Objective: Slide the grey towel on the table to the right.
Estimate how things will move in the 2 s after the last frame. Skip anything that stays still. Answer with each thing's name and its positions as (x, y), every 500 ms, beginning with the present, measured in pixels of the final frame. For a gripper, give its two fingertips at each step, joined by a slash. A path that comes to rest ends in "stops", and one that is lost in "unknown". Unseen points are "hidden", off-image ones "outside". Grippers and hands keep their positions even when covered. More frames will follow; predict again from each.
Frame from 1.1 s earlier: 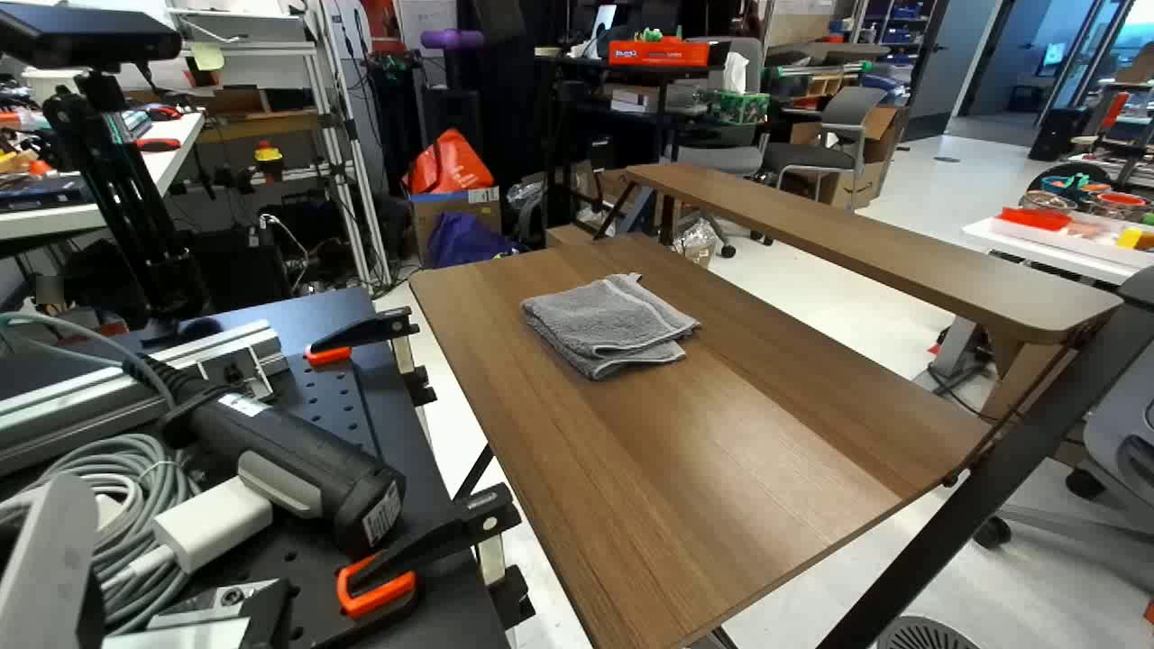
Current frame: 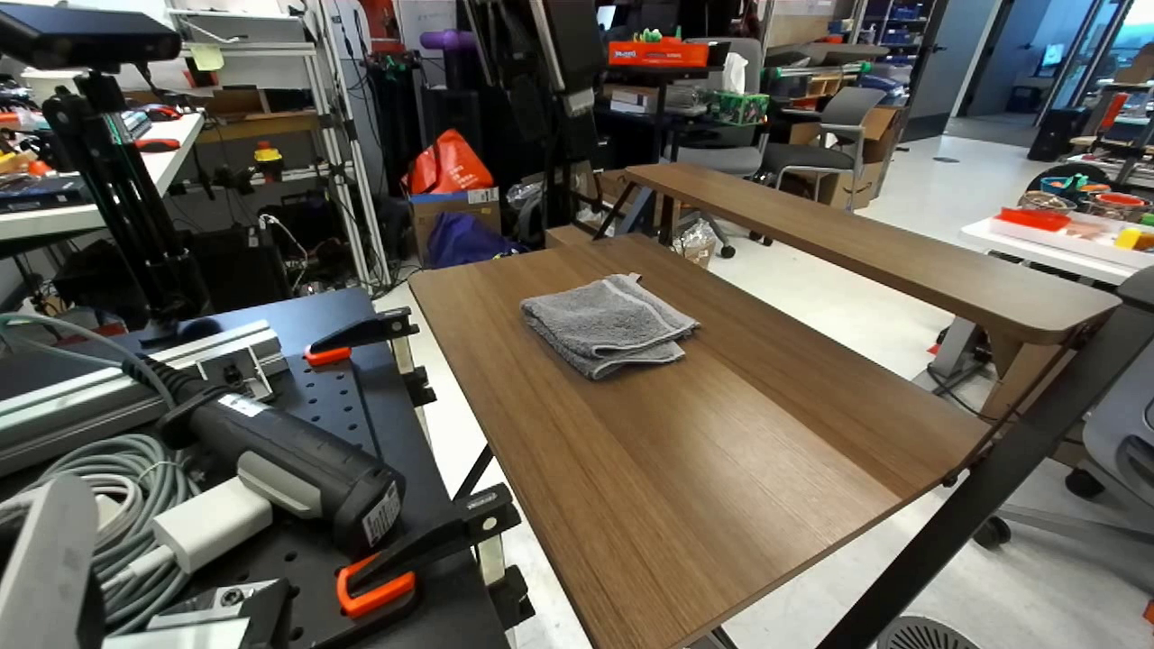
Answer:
grey towel: (608, 324) (608, 324) (609, 325) (623, 336) (660, 361)
gripper: (585, 147)/(539, 135) (594, 242)/(554, 216) (600, 314)/(563, 287) (630, 341)/(592, 314) (669, 374)/(630, 339)

